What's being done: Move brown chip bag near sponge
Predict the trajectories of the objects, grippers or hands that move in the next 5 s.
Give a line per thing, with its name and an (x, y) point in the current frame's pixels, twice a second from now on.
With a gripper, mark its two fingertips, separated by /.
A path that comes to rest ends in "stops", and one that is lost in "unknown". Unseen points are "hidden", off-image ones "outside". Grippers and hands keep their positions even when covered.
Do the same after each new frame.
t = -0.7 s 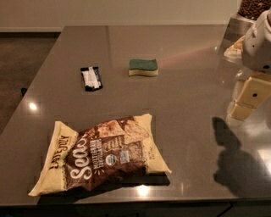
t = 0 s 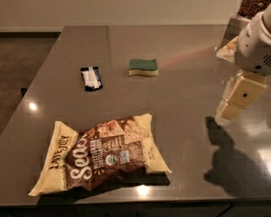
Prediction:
brown chip bag: (100, 155) (100, 155) (100, 155) (100, 155) (100, 155) (100, 153) (101, 149) (102, 144) (111, 125) (125, 101) (139, 83)
robot gripper: (220, 123)/(217, 55) (193, 131)/(189, 61) (164, 145)/(157, 71) (141, 159)/(131, 85) (131, 164)/(123, 102) (125, 166)/(119, 117) (126, 160)/(122, 127) (127, 154)/(126, 137) (136, 134)/(135, 122) (148, 108)/(147, 97) (159, 86)/(158, 77)

